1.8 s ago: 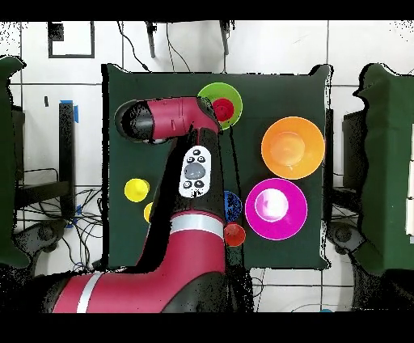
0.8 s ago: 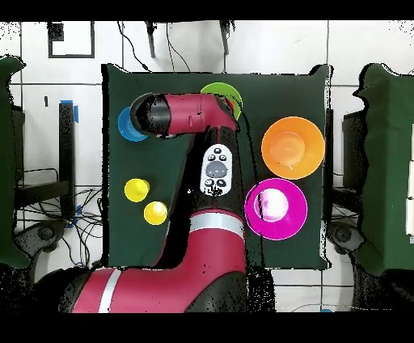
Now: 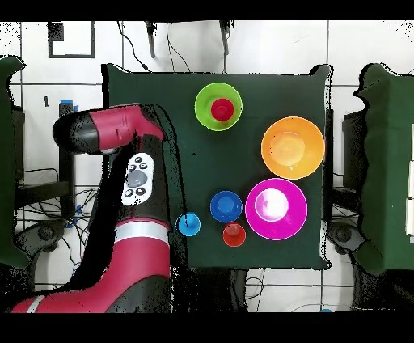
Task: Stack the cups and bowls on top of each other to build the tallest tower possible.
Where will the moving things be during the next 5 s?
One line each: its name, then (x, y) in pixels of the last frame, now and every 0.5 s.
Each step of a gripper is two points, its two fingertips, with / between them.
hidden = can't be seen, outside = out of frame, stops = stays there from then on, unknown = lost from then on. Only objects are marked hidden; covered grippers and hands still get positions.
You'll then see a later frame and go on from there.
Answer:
translucent light blue bowl: hidden hidden (136, 124) (133, 126) (131, 126) (128, 124) (126, 128) (134, 127) (170, 114) (191, 109) (180, 107)
gripper: (123, 122)/(136, 122) (123, 131)/(135, 132) (136, 137)/(147, 137) (141, 139)/(153, 140) (142, 135)/(153, 135) (144, 126)/(145, 126) (144, 125)/(144, 125) (154, 124)/(154, 124) (192, 115)/(192, 115) (212, 114)/(212, 114) (198, 112)/(198, 112)

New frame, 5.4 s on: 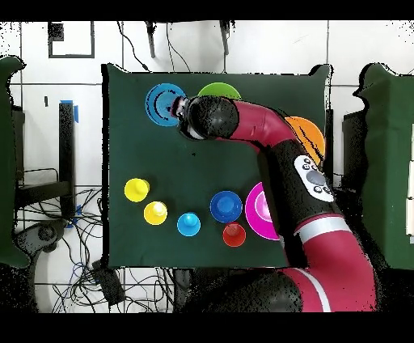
translucent light blue bowl: (166, 105) (169, 110) (172, 122) (178, 120) (192, 107) (207, 99) (221, 96) (228, 100) (231, 105) (228, 105) (225, 106)
gripper: (184, 107)/(184, 107) (187, 114)/(187, 114) (189, 124)/(189, 124) (197, 121)/(197, 121) (211, 108)/(211, 108) (227, 97)/(227, 97) (239, 93)/(239, 93) (245, 100)/(245, 100) (246, 104)/(246, 104) (244, 104)/(244, 104) (242, 105)/(242, 105)

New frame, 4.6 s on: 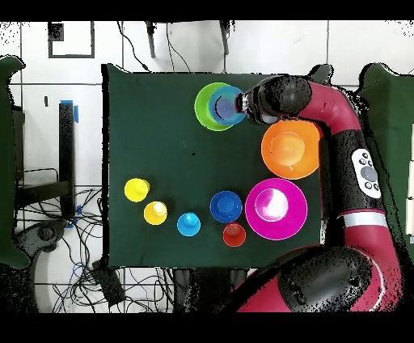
translucent light blue bowl: (228, 105) (224, 106) (221, 107) (218, 107) stops
gripper: (243, 104)/(243, 104) (241, 104)/(241, 104) (237, 104)/(237, 104) (230, 104)/(240, 104) (228, 103)/(240, 103) (225, 103)/(237, 103) (227, 106)/(240, 105) (230, 101)/(244, 101) (213, 107)/(228, 104) (178, 135)/(193, 130) (150, 158)/(165, 155)

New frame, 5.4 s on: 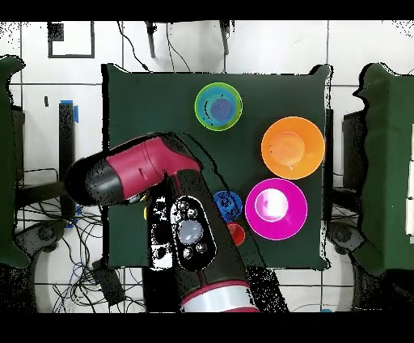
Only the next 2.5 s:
gripper: (138, 167)/(153, 166) (143, 173)/(156, 173) (152, 174)/(165, 174) (160, 179)/(173, 179) (177, 186)/(190, 187) (186, 195)/(199, 197)

